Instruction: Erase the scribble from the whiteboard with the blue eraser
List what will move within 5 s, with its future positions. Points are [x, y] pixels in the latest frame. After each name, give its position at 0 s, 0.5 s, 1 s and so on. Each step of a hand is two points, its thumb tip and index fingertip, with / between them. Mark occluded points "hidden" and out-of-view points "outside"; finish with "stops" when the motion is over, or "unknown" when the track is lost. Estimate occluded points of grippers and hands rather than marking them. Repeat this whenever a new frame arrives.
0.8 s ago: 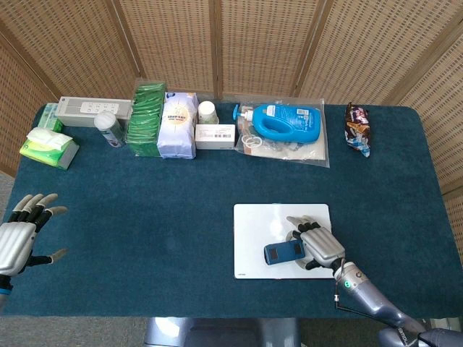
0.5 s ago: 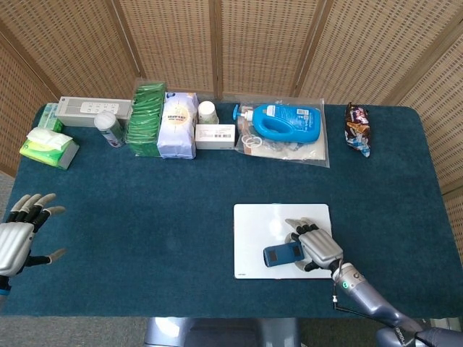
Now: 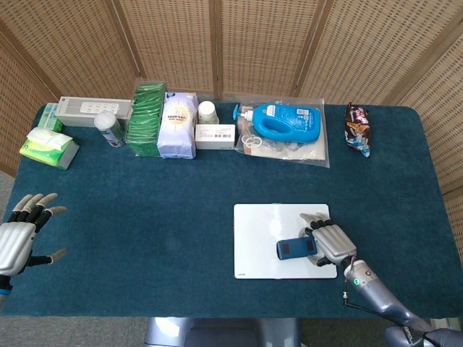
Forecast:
blue eraser: [297, 248] [293, 246] [290, 250] [298, 245] [306, 230] [307, 216] [317, 209] [328, 211] stops
left robot hand: [67, 250]/[67, 209] [66, 251]/[67, 209] [66, 251]/[66, 210] [67, 250]/[68, 210] [68, 250]/[69, 210] [67, 251]/[67, 210] [64, 251]/[64, 211] [67, 251]/[67, 210] [59, 256]/[59, 217] [54, 265]/[52, 228] [51, 273]/[47, 236]
right robot hand: [309, 257]/[300, 236] [306, 255]/[296, 234] [302, 257]/[292, 237] [310, 253]/[301, 232] [317, 239]/[309, 218] [319, 225]/[311, 204] [328, 220]/[320, 198] [337, 214]/[331, 180] [351, 207]/[346, 177] [382, 232]/[379, 209] [400, 251]/[400, 230]

